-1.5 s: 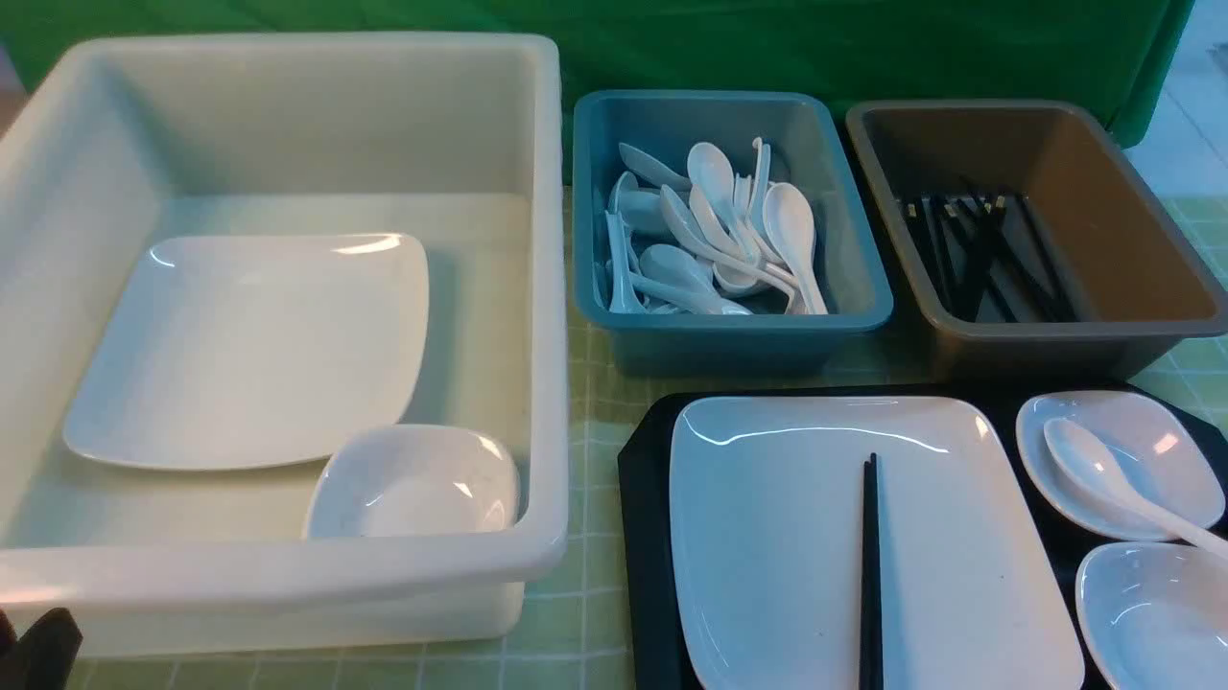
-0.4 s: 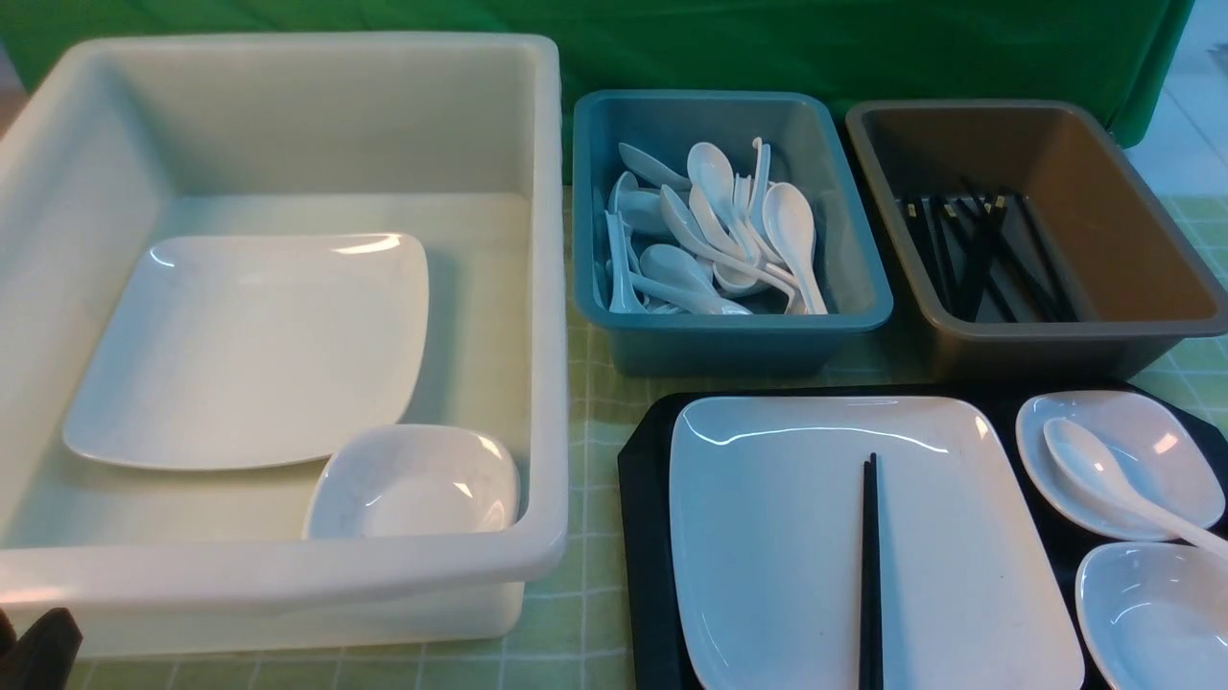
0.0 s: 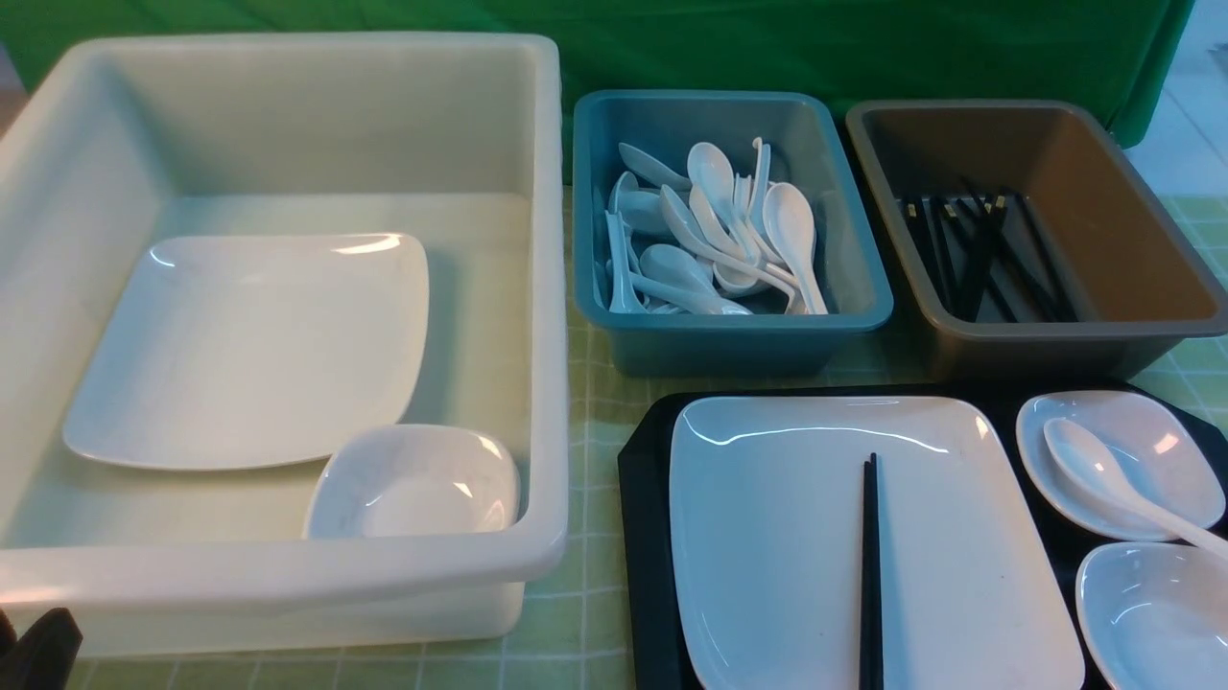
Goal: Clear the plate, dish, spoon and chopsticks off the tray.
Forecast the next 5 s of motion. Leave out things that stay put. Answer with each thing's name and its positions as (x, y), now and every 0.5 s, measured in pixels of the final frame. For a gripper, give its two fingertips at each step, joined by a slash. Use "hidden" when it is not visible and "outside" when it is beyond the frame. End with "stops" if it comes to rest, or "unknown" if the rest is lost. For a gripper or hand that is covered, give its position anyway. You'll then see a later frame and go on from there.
white soup spoon: (1128, 491) (1128, 491) (1128, 491) (1128, 491) (1128, 491) (1128, 491) (1128, 443) (1128, 384) (989, 287) (756, 165) (723, 232)
robot's right gripper: outside outside outside outside (1125, 468)/(1164, 459) (1084, 492)/(1137, 476) (1106, 483)/(1119, 478) (1176, 437)/(1179, 436) (914, 193)/(918, 193) (745, 129)/(759, 130) (816, 108)/(845, 105)

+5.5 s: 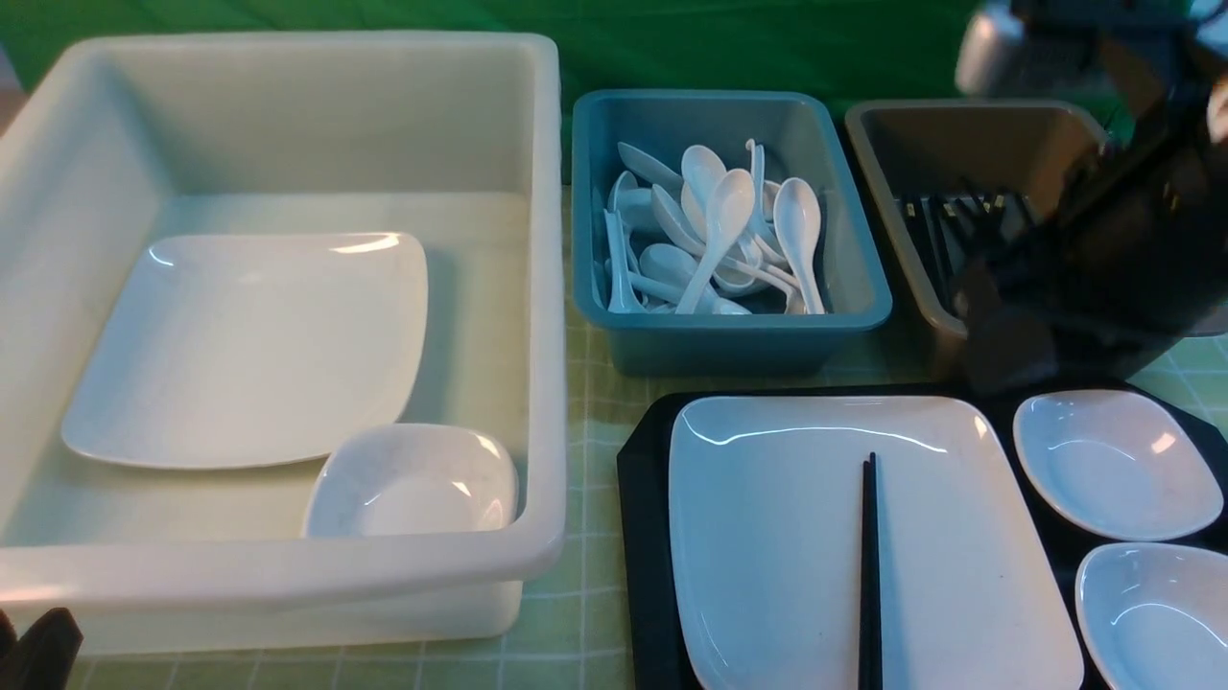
pair of black chopsticks: (871, 585) (885, 587) (896, 590) (894, 595) (1014, 469) (1082, 172) (1004, 182) (998, 259) stops
robot's right gripper: (945, 303)/(958, 302) (827, 587)/(887, 591) (818, 638)/(875, 642) (856, 659)/(873, 658) (945, 539)/(963, 534) (1072, 101)/(1089, 101) (958, 195)/(987, 197) (1087, 136)/(1093, 136) outside outside outside

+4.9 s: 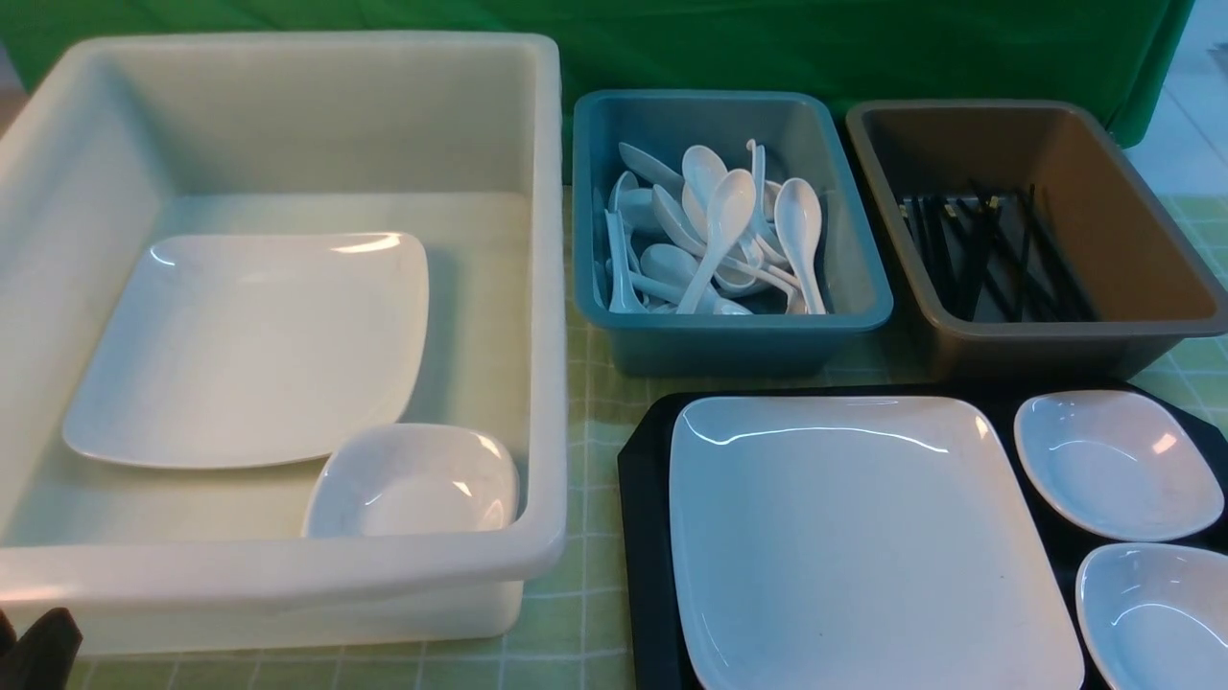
robot's left gripper: outside/(32, 615) (9, 613)/(53, 605) (22, 574)/(9, 545) (63, 387)/(63, 387) (481, 382)/(481, 382) (715, 500)/(732, 503) (702, 418)/(762, 434) (669, 402)/(724, 408) (688, 427)/(742, 433) (673, 425)/(726, 434) (699, 459)/(753, 466)

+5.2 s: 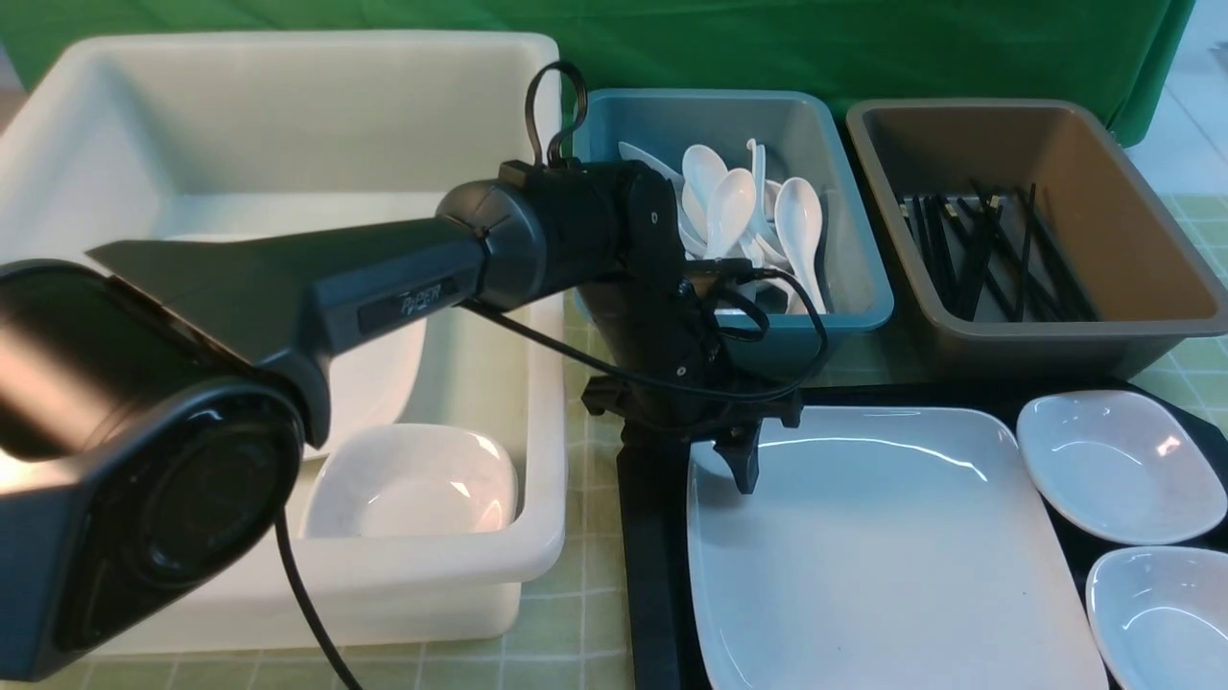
large white square plate: (886, 565) (904, 570) (885, 557) (768, 491) (550, 356) (333, 221) (192, 170) (204, 287) (207, 329) (229, 339) (249, 343)
robot's left gripper: (705, 461)/(756, 467) (730, 476)/(742, 476) (724, 423)/(729, 423) (714, 308)/(718, 308) (691, 200)/(695, 199) outside outside (12, 342)/(14, 339) (18, 368)/(20, 365) (19, 433)/(47, 395) outside/(42, 350)

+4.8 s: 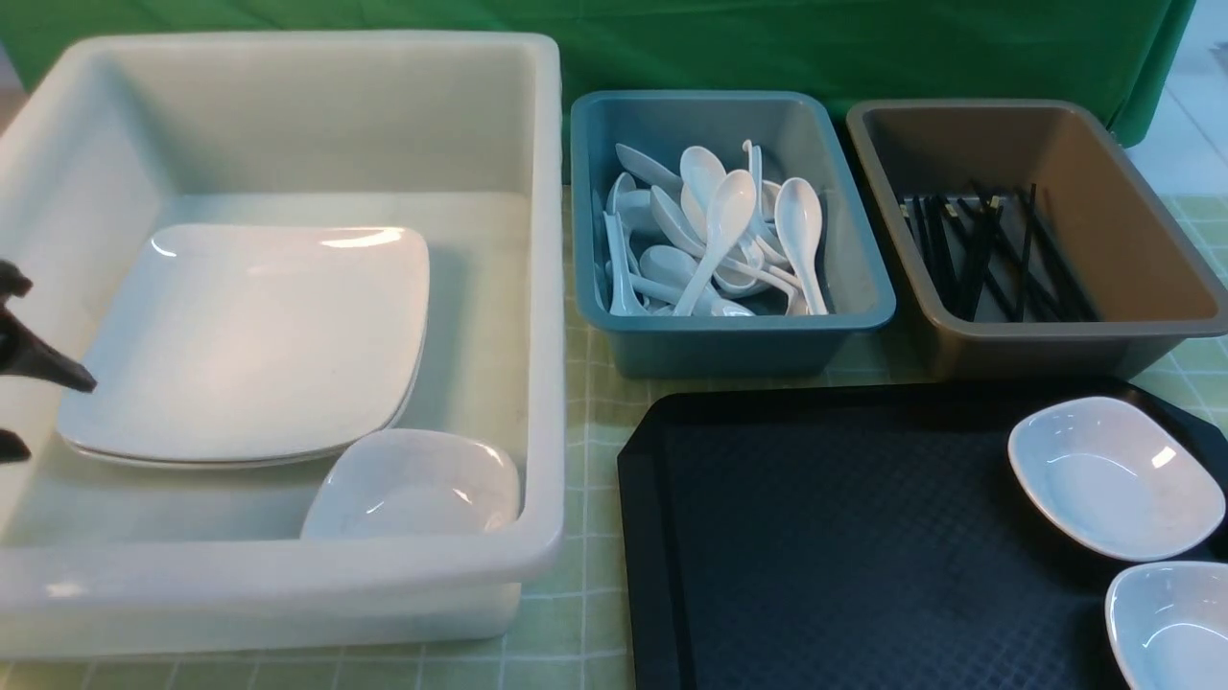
small white dish: (1211, 646) (1211, 646) (1211, 646) (1211, 646) (1211, 646) (1211, 646) (1211, 646) (1211, 646) (1215, 646) (1209, 513) (1144, 245)
robot's left gripper: (2, 440)/(59, 380) (18, 291)/(20, 290) (286, 342)/(286, 342) (453, 394)/(453, 394) (461, 421)/(466, 421) (684, 523)/(727, 526) (1047, 587)/(1101, 600) (1122, 652)/(1195, 665) (1124, 642)/(1201, 646) (1174, 638)/(1181, 638) (1047, 179)/(1053, 179)
robot's right gripper: outside outside outside outside outside/(1218, 685) outside outside outside stops

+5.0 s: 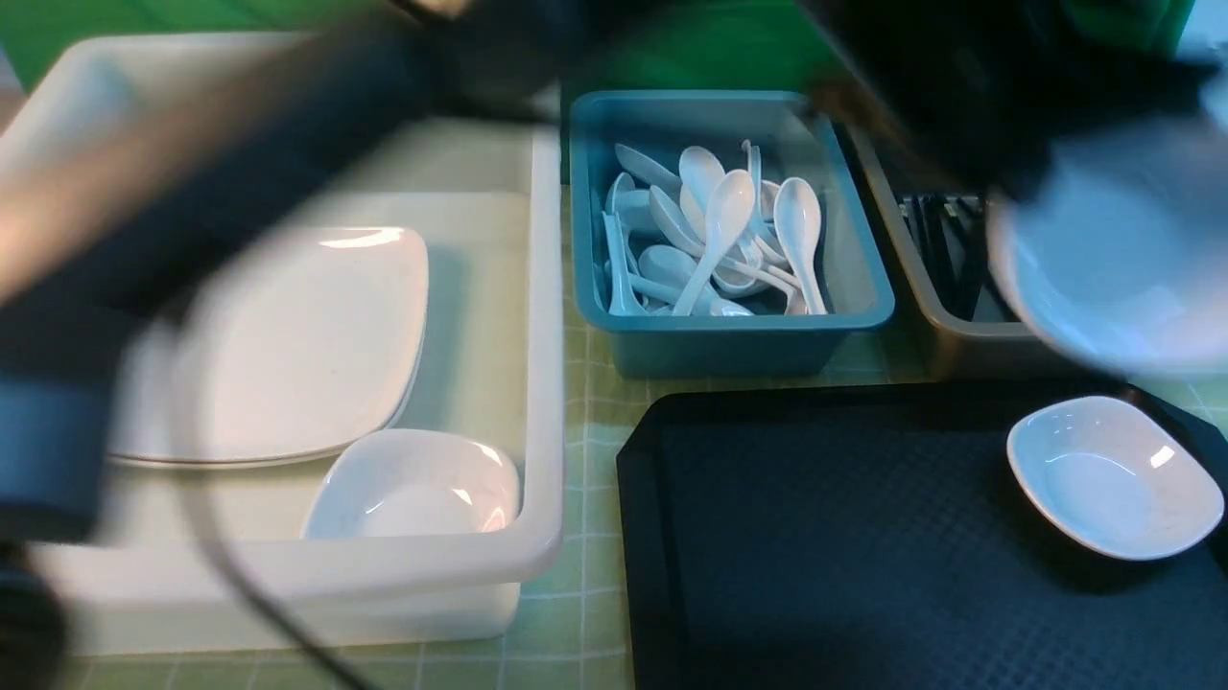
small white dish: (1144, 245) (504, 103) (384, 351) (406, 467) (404, 477) (412, 496) stops
small white dish: (1117, 477) (1117, 477) (1117, 477) (1117, 477) (1117, 477) (1117, 477) (1117, 477) (1118, 478) (1119, 478) (1120, 479) (1121, 441)
robot's left gripper: (1047, 179)/(1053, 179) (320, 61)/(324, 59) (291, 313)/(294, 312) (332, 425)/(334, 426) (327, 416)/(347, 423) (304, 243)/(371, 249) (849, 284)/(851, 283) (1006, 454)/(1059, 445) (1047, 492)/(1104, 475) (1045, 468)/(1098, 447) (1073, 493)/(1094, 486)

